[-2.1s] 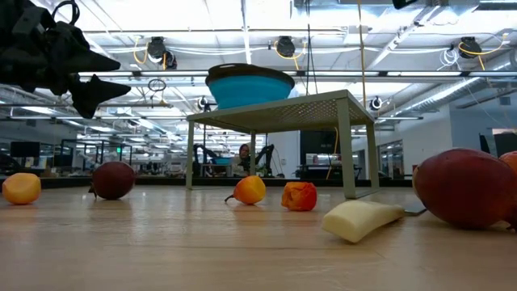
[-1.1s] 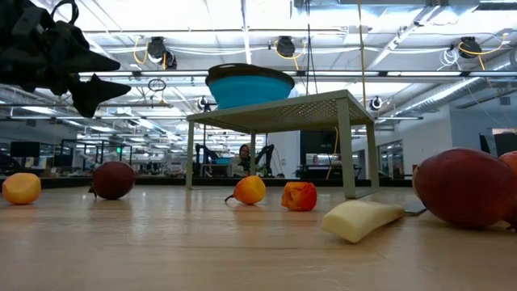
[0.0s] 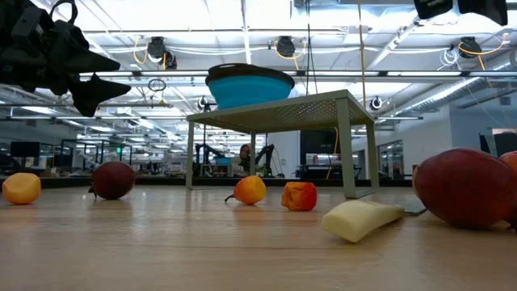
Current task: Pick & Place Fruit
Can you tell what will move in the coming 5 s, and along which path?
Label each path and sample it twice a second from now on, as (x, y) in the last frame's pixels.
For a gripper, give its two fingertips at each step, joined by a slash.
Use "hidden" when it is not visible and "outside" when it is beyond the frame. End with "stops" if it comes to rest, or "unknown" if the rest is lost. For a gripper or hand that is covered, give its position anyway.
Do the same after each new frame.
red-orange mango: (515, 181) (515, 181) (515, 181) (515, 181) (515, 181) (515, 181) (515, 181) (515, 180) (515, 179) (515, 144) (515, 53)
robot's right gripper: outside/(500, 39) outside/(489, 82) outside/(481, 90) outside/(479, 113) outside/(487, 152) outside/(482, 180) outside/(493, 195) outside/(485, 192) outside/(494, 193) outside/(490, 162) outside/(481, 68)

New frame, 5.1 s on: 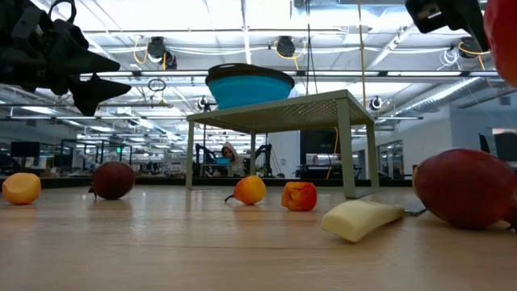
red-orange mango: (515, 34) (498, 18) (490, 10) (421, 7) (336, 7) (314, 5) (307, 2) (301, 0) (298, 0) (296, 2) (296, 8)
robot's left gripper: (130, 88)/(119, 68) (130, 88)/(119, 68) (130, 88)/(119, 67) (130, 87)/(119, 66) (131, 83)/(119, 62) (132, 61)/(119, 37) (132, 57)/(119, 33) (132, 57)/(119, 33) (132, 57)/(119, 33) (133, 58)/(121, 34) (134, 57)/(125, 33)
robot's right gripper: outside/(481, 62) outside/(456, 53) outside/(456, 48) (417, 10)/(382, 53) (324, 1)/(313, 42) outside outside outside outside outside outside/(290, 26)

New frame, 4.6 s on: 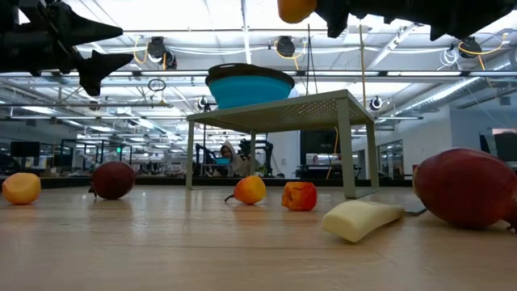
red-orange mango: (296, 2) (296, 10) (295, 15) (295, 15) (296, 10) (299, 5) (303, 2) stops
robot's left gripper: (133, 56)/(122, 32) (135, 59)/(127, 34) (148, 41)/(137, 12) (181, 5)/outside outside outside outside outside outside outside outside
robot's right gripper: outside/(290, 2) outside/(290, 27) (293, 7)/(287, 39) (293, 6)/(287, 38) outside/(288, 30) outside/(288, 23) outside/(289, 14) stops

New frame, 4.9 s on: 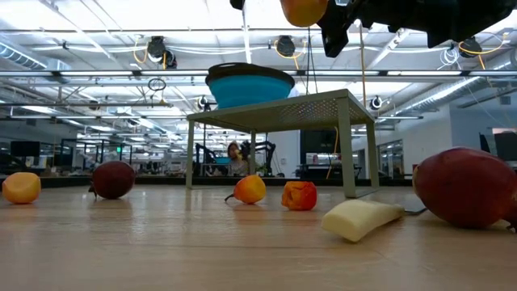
red-orange mango: (304, 2) (294, 3) (274, 3) (249, 2) (223, 1) (216, 4) (220, 9) (219, 12) (219, 14) (231, 18) (244, 42)
robot's left gripper: outside outside outside outside outside outside outside outside outside/(232, 2) (243, 3)/(247, 7) (258, 33)/(260, 37)
robot's right gripper: outside/(289, 12) outside/(288, 27) (317, 4)/(299, 50) (332, 26)/(315, 62) (333, 35)/(323, 54) (331, 39)/(325, 50) (329, 43)/(327, 47) (326, 47)/(326, 47) stops

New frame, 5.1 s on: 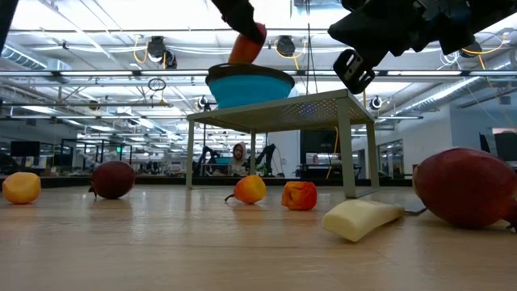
red-orange mango: (246, 48) (246, 57) (246, 62) (247, 65) (248, 72) (249, 75) hidden hidden hidden hidden hidden
robot's left gripper: (259, 40)/(262, 44) (259, 55)/(260, 58) (257, 57)/(259, 60) (257, 58)/(259, 60) (261, 69)/(263, 70) (260, 75)/(263, 75) (259, 83)/(262, 83) (257, 83)/(261, 84) (255, 82)/(259, 85) (237, 35)/(246, 34) (210, 9)/outside
robot's right gripper: (325, 47)/(325, 47) (321, 50)/(321, 50) (344, 46)/(344, 46) (386, 46)/(386, 46) (404, 39)/(404, 39) (406, 36)/(406, 36) (406, 36)/(406, 36) (406, 36)/(406, 36) (406, 36)/(406, 36) (406, 36)/(406, 36) (407, 41)/(407, 41)

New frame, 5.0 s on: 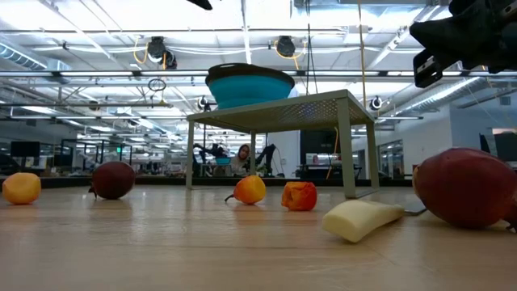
robot's left gripper: (210, 9)/outside (188, 12)/outside (162, 12)/outside (135, 11)/outside (109, 37)/(124, 22) (114, 38)/(126, 23) (128, 56)/(136, 42) (114, 106)/(119, 99) (124, 120)/(126, 115) (136, 122)/(137, 118) (137, 122)/(137, 117)
robot's right gripper: (407, 41)/(407, 41) (407, 41)/(407, 41) (407, 41)/(407, 41) (407, 44)/(407, 45) (407, 44)/(407, 45) (408, 44)/(407, 45) (407, 44)/(406, 45) (409, 68)/(408, 69) (413, 86)/(412, 86) (413, 91)/(413, 91) (413, 91)/(413, 91)

